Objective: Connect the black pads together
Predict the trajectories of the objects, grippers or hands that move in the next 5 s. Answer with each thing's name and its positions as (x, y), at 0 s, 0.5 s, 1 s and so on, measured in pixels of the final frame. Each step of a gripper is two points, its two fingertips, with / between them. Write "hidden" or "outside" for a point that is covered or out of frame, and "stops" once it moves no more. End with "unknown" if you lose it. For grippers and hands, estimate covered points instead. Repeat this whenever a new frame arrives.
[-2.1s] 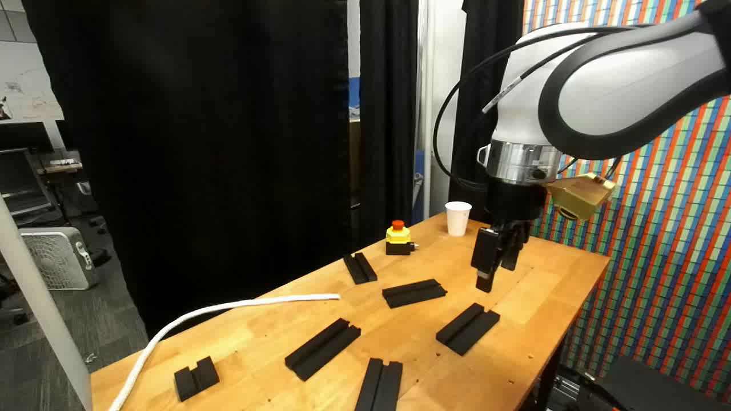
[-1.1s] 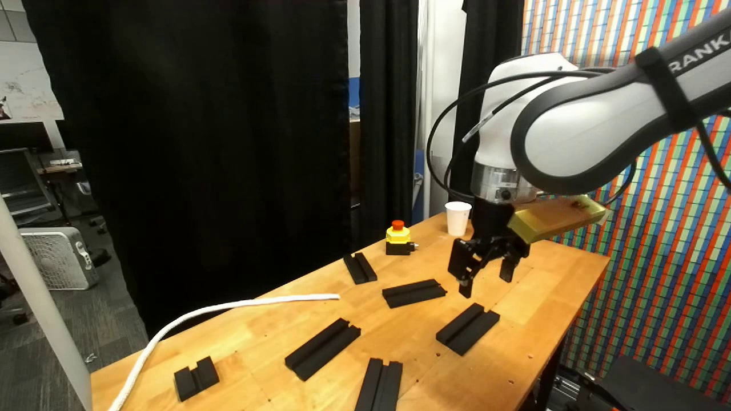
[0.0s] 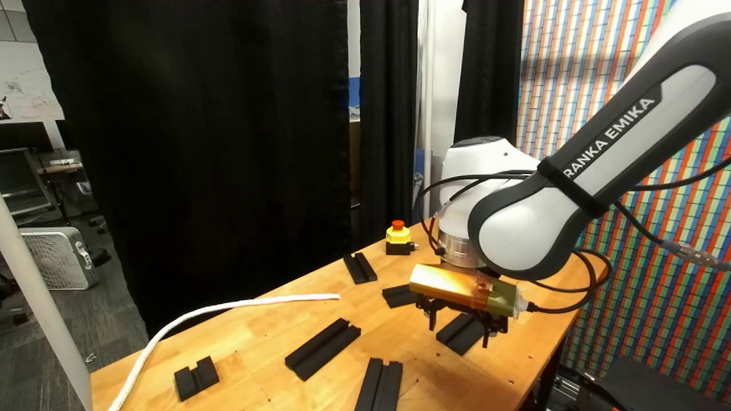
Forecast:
black grooved pad: (468, 329) (468, 329) (468, 329) (468, 329) (468, 329) (468, 329) (467, 329) (457, 323) (444, 323) (424, 325) (406, 329)
gripper: (483, 342)/(434, 327) (478, 338)/(439, 313) (493, 332)/(462, 304) (490, 338)/(461, 310) (481, 342)/(452, 313) (480, 342)/(450, 315) (480, 346)/(448, 322) (469, 337)/(443, 319) (458, 332)/(432, 319) (438, 335)/(411, 323) (420, 339)/(392, 328)

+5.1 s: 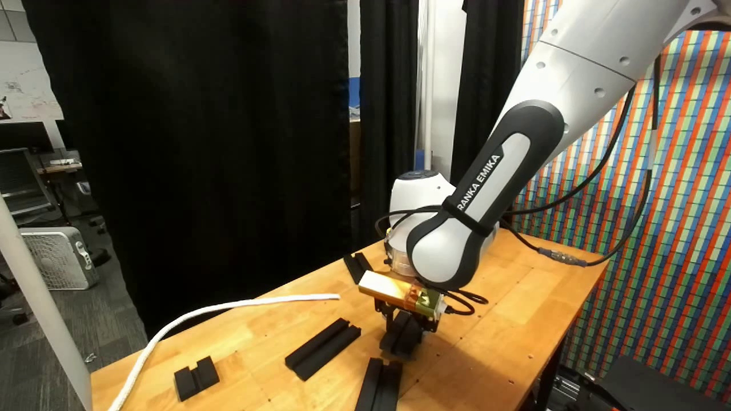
black grooved pad: (403, 330) (396, 333) (394, 335) (393, 336) (393, 340) (390, 344) (387, 344) (385, 345) (383, 347) (380, 351) (375, 356)
black grooved pad: (378, 390) (378, 390) (378, 390) (378, 390) (378, 393) (377, 396) (377, 397) (376, 398) (375, 400) (372, 404) (365, 407)
gripper: (419, 339)/(391, 329) (410, 339)/(382, 331) (409, 338)/(380, 332) (408, 340)/(379, 334) (409, 345)/(379, 340) (407, 348)/(376, 344) (402, 349)/(371, 345) (399, 350)/(369, 346) (401, 354)/(370, 351) (398, 360)/(366, 356) (393, 365)/(360, 361)

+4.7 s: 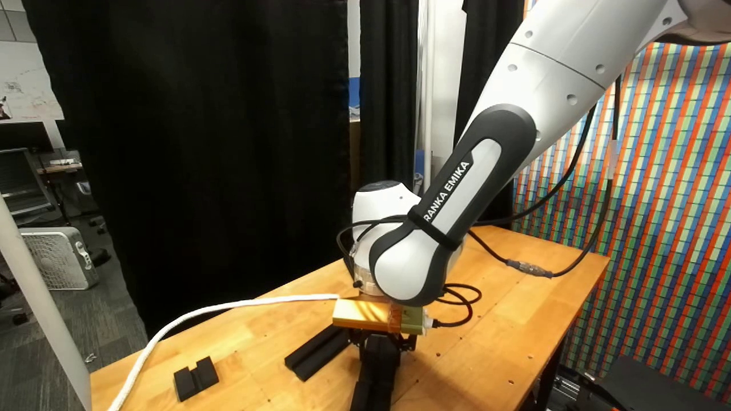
black grooved pad: (379, 353) (373, 358) (364, 364) (359, 368) (356, 369) (354, 370) (351, 370) stops
black grooved pad: (370, 405) (363, 408) (351, 410) (342, 410) (336, 410) (331, 410) (325, 410) (321, 410) stops
gripper: (397, 362)/(365, 358) (390, 367)/(357, 363) (380, 372)/(347, 367) (376, 378)/(344, 371) (372, 385)/(340, 375) (369, 388)/(339, 376) (364, 390)/(334, 377) (355, 393)/(326, 379) (355, 395)/(324, 379) (358, 403)/(321, 383) (361, 356)/(322, 343)

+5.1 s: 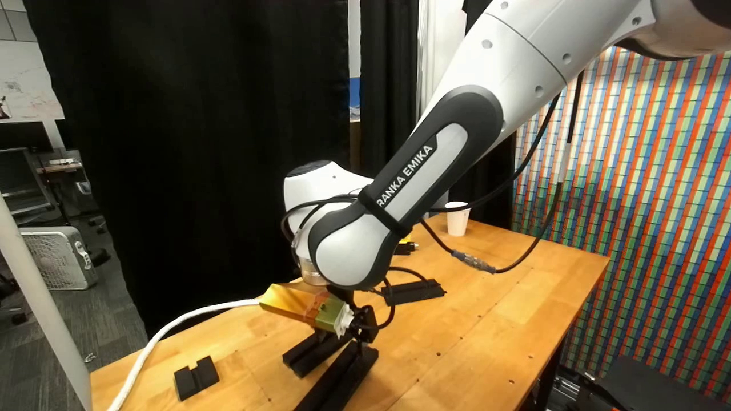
gripper: (362, 351)/(323, 338) (359, 337)/(322, 325) (350, 339)/(315, 325) (337, 339)/(304, 322) (335, 356)/(305, 337) (322, 354)/(293, 333) (313, 356)/(284, 335) (314, 360)/(285, 339) (313, 362)/(283, 341) (313, 368)/(283, 348) (308, 370)/(279, 350)

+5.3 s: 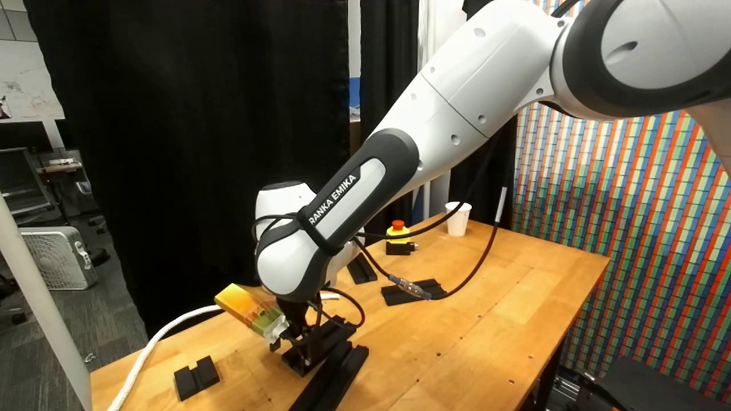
black grooved pad: (319, 345) (319, 345) (319, 345) (319, 344) (319, 342) (332, 322) (351, 296) (374, 291) (376, 298) (377, 304) (377, 310)
black grooved pad: (413, 293) (413, 293) (413, 293) (413, 293) (413, 293) (413, 293) (413, 293) (421, 293) (426, 294) (431, 295) (434, 296)
gripper: (307, 369)/(277, 349) (306, 369)/(277, 348) (309, 370)/(279, 350) (314, 372)/(284, 352) (311, 369)/(289, 355) (325, 348)/(301, 338) (351, 318)/(329, 311) (377, 310)/(354, 304) (390, 317)/(365, 311) (378, 324)/(351, 317) (386, 332)/(358, 325)

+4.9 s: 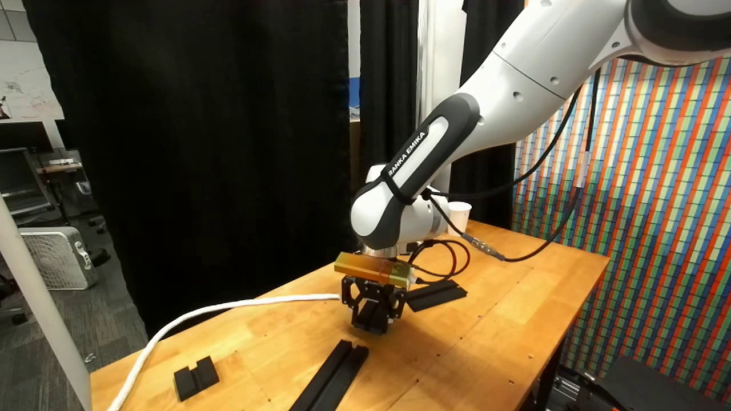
black grooved pad: (377, 309) (375, 313) (374, 317) (372, 321) (371, 324) stops
gripper: (384, 330)/(357, 323) (385, 336)/(357, 329) (381, 341)/(353, 333) (377, 345)/(349, 337) (375, 347)/(346, 338) stops

